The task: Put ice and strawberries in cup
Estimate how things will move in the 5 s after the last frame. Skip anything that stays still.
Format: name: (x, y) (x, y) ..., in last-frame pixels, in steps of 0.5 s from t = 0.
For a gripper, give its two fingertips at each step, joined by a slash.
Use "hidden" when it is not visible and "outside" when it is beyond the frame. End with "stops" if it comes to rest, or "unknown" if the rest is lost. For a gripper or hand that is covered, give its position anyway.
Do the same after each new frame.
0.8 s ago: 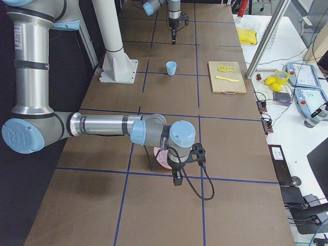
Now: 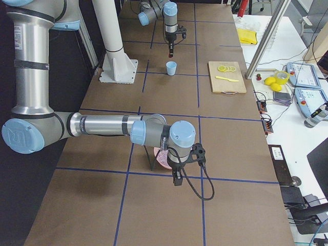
robot's left gripper: (172, 55)/(172, 57) (172, 52)/(172, 58) (172, 51)/(172, 57) (176, 37)/(174, 44) (187, 15)/(183, 21) outside/(186, 3) outside outside stops

